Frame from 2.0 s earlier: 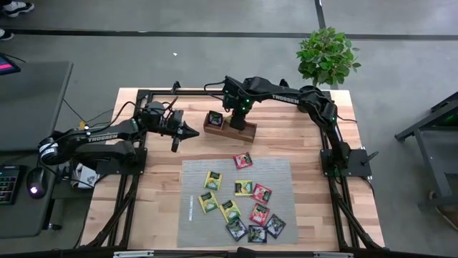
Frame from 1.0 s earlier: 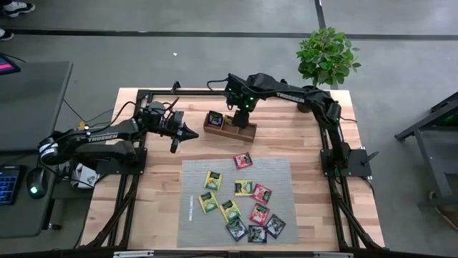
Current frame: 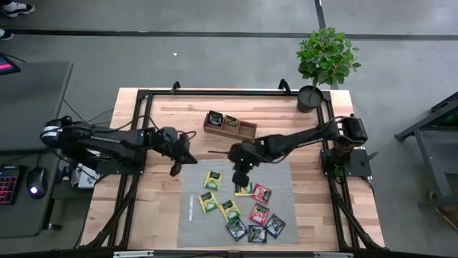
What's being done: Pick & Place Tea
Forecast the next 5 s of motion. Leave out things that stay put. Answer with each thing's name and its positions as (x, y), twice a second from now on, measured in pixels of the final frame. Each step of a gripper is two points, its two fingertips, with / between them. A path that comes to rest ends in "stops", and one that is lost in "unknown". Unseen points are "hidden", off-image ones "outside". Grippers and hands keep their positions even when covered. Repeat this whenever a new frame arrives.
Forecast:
robot's left gripper: (197, 163)/(197, 163) (200, 166)/(200, 166) (204, 172)/(204, 172) (204, 174)/(204, 174) (204, 175)/(204, 175) (206, 174)/(207, 177) (207, 173)/(210, 176) (210, 173)/(214, 176) (213, 173)/(216, 176) stops
robot's right gripper: (233, 170)/(234, 170) (227, 176)/(227, 176) (219, 182)/(219, 182) (214, 188)/(214, 188) (219, 189)/(219, 189) (219, 188)/(219, 188) (219, 188)/(219, 188) (217, 188)/(217, 188) (217, 189)/(217, 189) (218, 189)/(218, 189) (220, 186)/(221, 185)

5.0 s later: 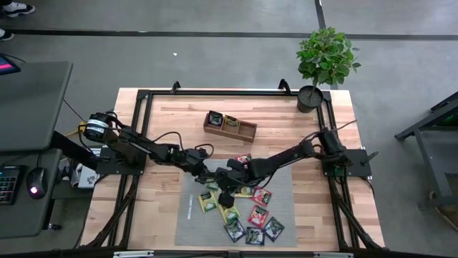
yellow tea packet: (213, 183) (221, 155) (227, 132) (231, 124) stops
robot's left gripper: (214, 176)/(214, 176) (224, 155)/(224, 155) (225, 124)/(225, 124) (232, 120)/(232, 120) (232, 117)/(232, 117) (232, 117)/(232, 117) (232, 113)/(232, 117) (231, 111)/(231, 117) (227, 136)/(225, 142) (228, 163)/(227, 170) (221, 176)/(220, 182)
robot's right gripper: (220, 187)/(220, 186) (237, 170)/(237, 168) (244, 164)/(245, 163) (244, 163)/(245, 162) (244, 163)/(245, 162) (245, 163)/(245, 162) (245, 163)/(245, 162) (247, 164)/(247, 163) (249, 165)/(249, 165) (247, 181)/(247, 181) (246, 192)/(246, 192)

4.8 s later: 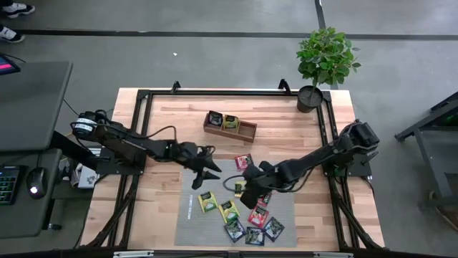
yellow tea packet: (243, 189) (243, 189) (243, 189) (243, 189) (243, 189) (242, 191) (239, 190) (238, 187) (237, 185) stops
robot's left gripper: (221, 172)/(220, 179) (224, 177)/(222, 183) (226, 179)/(225, 185) (226, 177)/(226, 183) (230, 176)/(230, 182) (228, 178)/(228, 183) stops

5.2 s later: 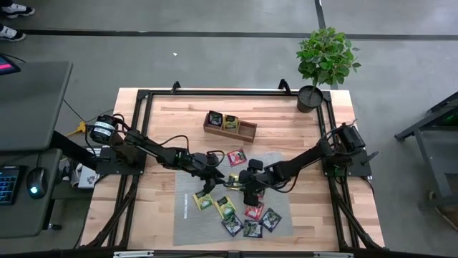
yellow tea packet: (235, 181) (234, 181) (235, 180) (238, 171) (238, 168) (237, 167) (238, 171) (237, 168) stops
robot's left gripper: (224, 178)/(225, 183) (224, 178)/(225, 183) (224, 178)/(225, 183) (230, 172)/(231, 177) (231, 168)/(232, 172) (231, 164)/(233, 167) stops
robot's right gripper: (241, 190)/(243, 180) (244, 185)/(244, 181) (241, 180)/(242, 179) (242, 174)/(243, 173) (242, 171)/(242, 170) (241, 170)/(241, 169) (244, 173)/(244, 172) (241, 171)/(242, 170) stops

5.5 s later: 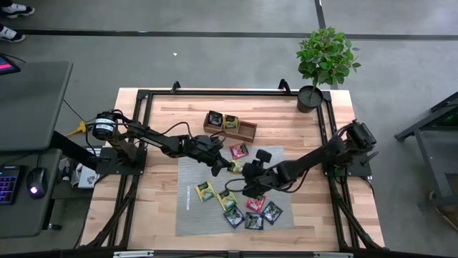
yellow tea packet: (235, 167) (234, 168) (228, 142) (225, 127) stops
robot's left gripper: (232, 166)/(232, 166) (231, 164)/(231, 164) (226, 139)/(226, 139) (225, 117)/(225, 117) (226, 119)/(226, 119) (228, 119)/(228, 119) (228, 119)/(228, 119) (228, 121)/(228, 121) (229, 118)/(226, 123) (230, 107)/(228, 112) (213, 134)/(213, 134)
robot's right gripper: (242, 173)/(245, 167) (254, 168)/(258, 160) (258, 167)/(263, 159) stops

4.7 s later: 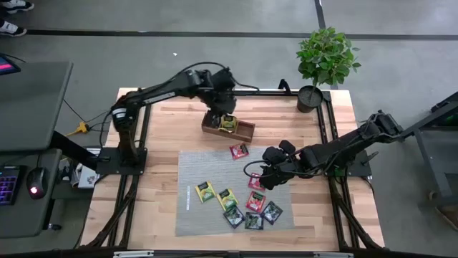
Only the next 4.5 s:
robot's left gripper: (227, 114)/(227, 115) (206, 150)/(206, 150) (199, 179)/(199, 179) (193, 180)/(193, 180) (194, 180)/(194, 180) (195, 179)/(196, 183) (195, 181)/(196, 185) stops
robot's right gripper: (261, 166)/(266, 159) (251, 166)/(255, 158) (235, 173)/(236, 166) (223, 187)/(223, 187) (213, 192)/(213, 192) (213, 195)/(213, 194) stops

